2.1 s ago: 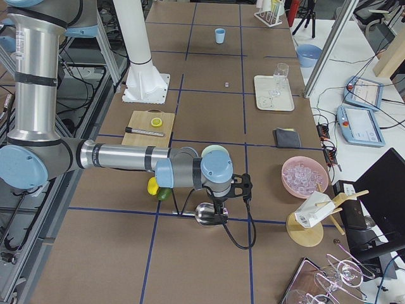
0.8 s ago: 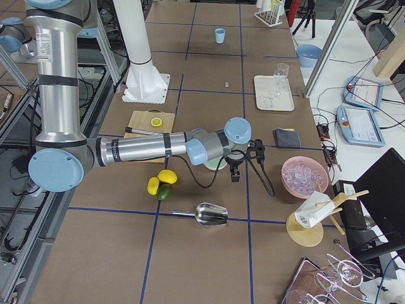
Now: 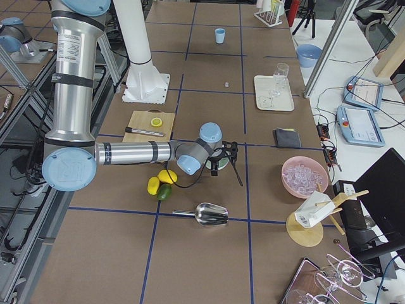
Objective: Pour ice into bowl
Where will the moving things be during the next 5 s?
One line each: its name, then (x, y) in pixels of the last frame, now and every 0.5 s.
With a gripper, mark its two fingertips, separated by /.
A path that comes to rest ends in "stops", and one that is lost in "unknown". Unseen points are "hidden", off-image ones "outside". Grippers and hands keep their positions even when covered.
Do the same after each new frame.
light green bowl: (216, 158) (216, 148) (216, 138) (215, 128) (213, 100) (211, 72) (209, 56) (211, 56) (215, 59) (219, 62) (219, 65)
robot's left gripper: outside outside (229, 1)/(228, 5) (220, 12)/(219, 16) (211, 22)/(211, 26) (209, 24)/(210, 29) (211, 27)/(212, 32) (213, 30)/(214, 36) (214, 31)/(215, 37) (215, 34)/(215, 39) (215, 37)/(216, 43)
robot's right gripper: (217, 156)/(216, 173) (210, 163)/(209, 176) (210, 162)/(210, 163) (211, 137)/(211, 138) (212, 93)/(212, 93) (206, 68)/(206, 69) (203, 62)/(203, 62) (206, 62)/(206, 62) (211, 67)/(211, 67) (215, 68)/(215, 69) (219, 65)/(216, 72)

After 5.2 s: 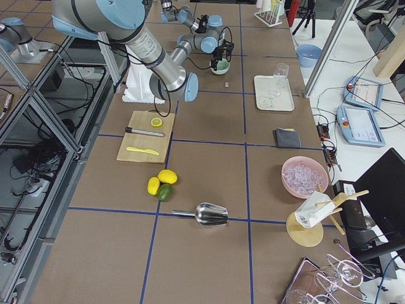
light blue cup: (220, 35) (220, 35) (220, 35) (222, 33) (224, 30) (226, 29) (226, 29) (227, 30) (228, 34) (227, 39) (225, 43)
robot's left gripper: (215, 37)/(216, 43) (217, 35)/(217, 41) (218, 35)/(218, 42) (220, 35)/(220, 41) (224, 34)/(225, 39) (228, 28)/(227, 34) (229, 28)/(228, 35) (231, 28)/(228, 37) (232, 31)/(229, 41) (233, 36)/(229, 46) (230, 41)/(226, 51)
robot's right gripper: (220, 61)/(215, 70) (221, 59)/(216, 69) (220, 58)/(215, 68) (220, 57)/(215, 67) (219, 58)/(214, 68) (217, 69)/(211, 79) (214, 80)/(210, 91) (215, 85)/(212, 96) stops

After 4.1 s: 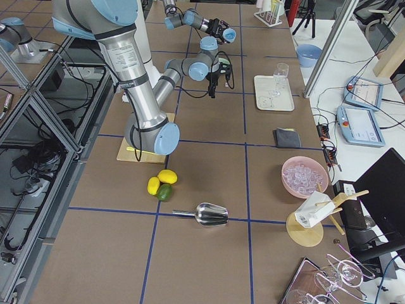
light blue cup: (228, 35) (227, 40) (225, 45) (223, 49) (221, 48) (219, 46) (219, 46) (219, 46) (219, 46) (221, 44) (222, 40)
robot's left gripper: (233, 33)/(230, 42) (232, 37)/(229, 47) (229, 42)/(225, 52) (227, 43)/(223, 52) (224, 42)/(220, 49) (223, 41)/(218, 47) (222, 41)/(218, 46) (222, 41)/(218, 46) (222, 40)/(218, 47) (223, 37)/(220, 45) (226, 30)/(223, 40)

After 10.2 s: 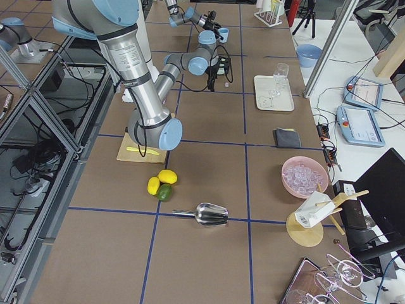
robot's left gripper: (224, 33)/(223, 39) (224, 30)/(222, 36) (222, 29)/(220, 35) (221, 27)/(218, 32) (226, 20)/(223, 26) (234, 8)/(231, 15) (238, 4)/(236, 12) (239, 2)/(237, 11) outside/(237, 8) stops
robot's right gripper: (215, 79)/(213, 91) (214, 78)/(211, 89) (212, 78)/(209, 90) (210, 77)/(208, 88) (214, 70)/(212, 81) (221, 67)/(219, 77) (221, 67)/(220, 77) (220, 72)/(219, 76) (219, 68)/(219, 69) (224, 63)/(224, 63) (225, 76)/(225, 77)

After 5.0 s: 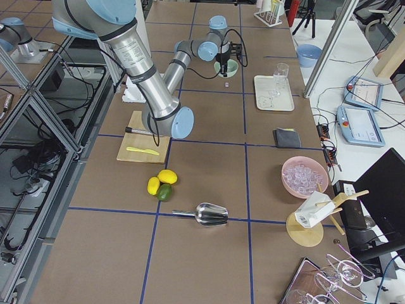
light green bowl: (226, 68) (223, 91) (219, 115) (216, 134) (214, 149) (211, 164) (211, 168) (211, 168) (211, 168) hidden hidden
robot's left gripper: outside/(236, 6) outside/(232, 2) outside/(230, 1) outside/(230, 1) outside/(230, 1) outside/(230, 1) outside/(231, 1) outside/(231, 1) outside stops
robot's right gripper: (225, 75)/(225, 76) (227, 95)/(227, 96) (221, 124)/(221, 124) (216, 147)/(216, 148) (213, 166)/(213, 167) (212, 171)/(211, 176) (219, 166)/(221, 182) (219, 177)/(224, 196) (219, 181)/(220, 203) stops

